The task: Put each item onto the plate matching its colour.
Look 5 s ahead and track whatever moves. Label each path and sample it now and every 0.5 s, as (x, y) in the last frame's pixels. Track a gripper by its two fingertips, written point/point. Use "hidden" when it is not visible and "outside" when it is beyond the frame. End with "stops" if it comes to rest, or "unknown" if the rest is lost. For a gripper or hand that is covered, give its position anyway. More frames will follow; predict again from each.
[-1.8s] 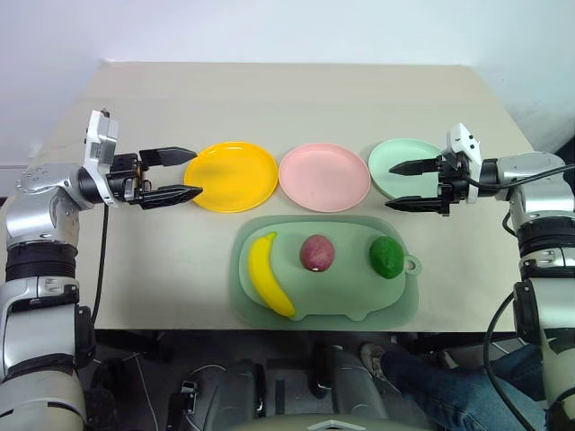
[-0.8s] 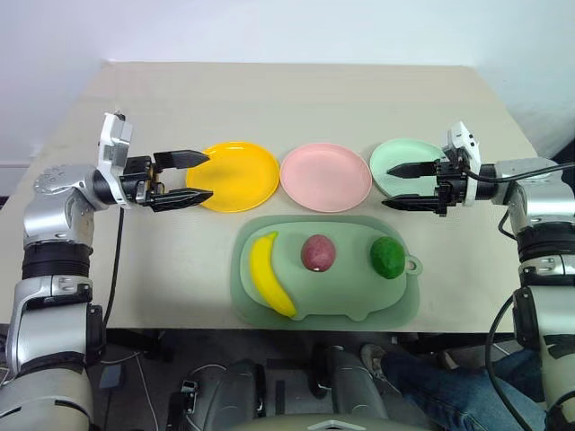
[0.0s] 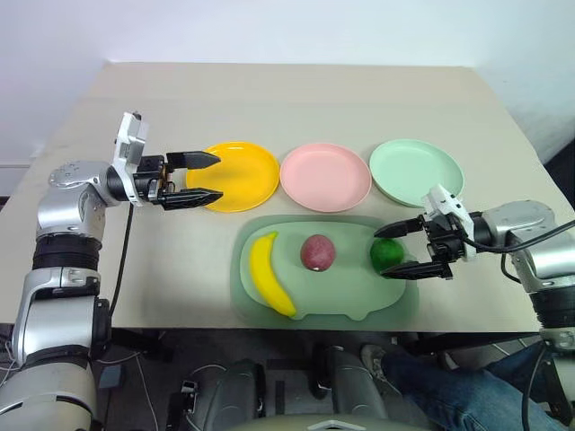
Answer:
green avocado: (387, 258) (387, 258) (388, 256) (387, 240) (393, 195) (410, 173) (418, 177) stops
left gripper: (221, 160)/(224, 194) (221, 160)/(223, 195) (220, 160)/(222, 194) (217, 159)/(219, 194) (216, 161)/(218, 195) (215, 163)/(217, 197) (214, 163)/(217, 198) stops
right gripper: (373, 235)/(378, 274) (371, 237)/(378, 277) (373, 238)/(377, 278) (377, 225)/(374, 260) (383, 186)/(373, 210) (402, 162)/(386, 179) (388, 151)/(372, 172) (351, 175)/(341, 203) (324, 213)/(320, 245) (310, 232)/(307, 267) (308, 236)/(304, 271)

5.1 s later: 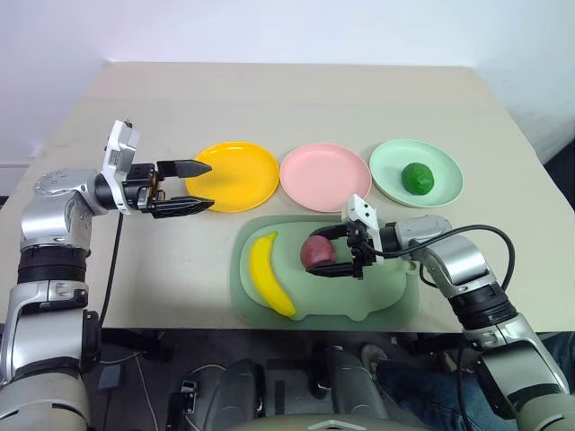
reddish-purple passion fruit: (317, 253) (329, 221) (341, 189) (349, 175) (353, 177) stops
left gripper: (212, 168)/(215, 202) (211, 166)/(214, 201) (211, 165)/(214, 199) (210, 164)/(214, 198) (220, 165)/(225, 200) (232, 177)/(234, 205) (236, 185)/(242, 208) (239, 202)/(254, 226) (241, 212)/(261, 233) (244, 220)/(268, 238) (248, 233)/(274, 247)
right gripper: (308, 236)/(305, 270) (324, 207)/(314, 234) (340, 179)/(323, 197) (355, 142)/(331, 156) (348, 163)/(336, 187) (365, 200)/(362, 232) (384, 202)/(382, 235) (385, 198)/(382, 230) stops

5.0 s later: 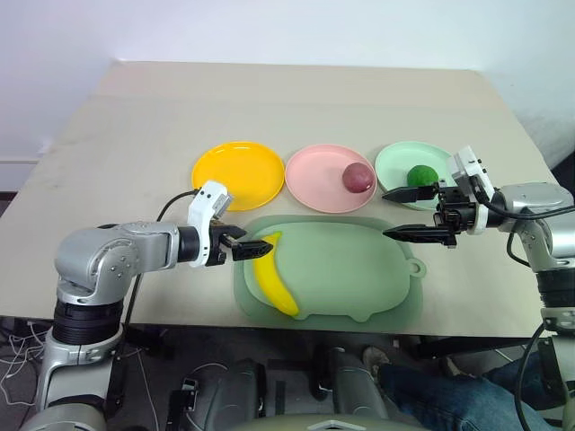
yellow banana: (267, 277) (267, 277) (267, 277) (270, 277) (274, 277) (265, 284) (262, 230) (256, 199) (231, 175) (226, 178) (224, 180)
left gripper: (248, 233)/(274, 247) (250, 234)/(278, 247) (256, 241)/(284, 253) (259, 245)/(287, 257) (262, 249)/(289, 260) (258, 256)/(280, 268) (255, 208)/(274, 215) (245, 182)/(263, 187) (220, 164)/(233, 162) (215, 166)/(229, 164) (203, 156)/(224, 155)
right gripper: (381, 197)/(382, 233) (381, 189)/(380, 225) (382, 188)/(379, 223) (382, 188)/(379, 222) (383, 188)/(378, 222) (381, 187)/(377, 220) (382, 186)/(378, 219) (381, 183)/(376, 216) stops

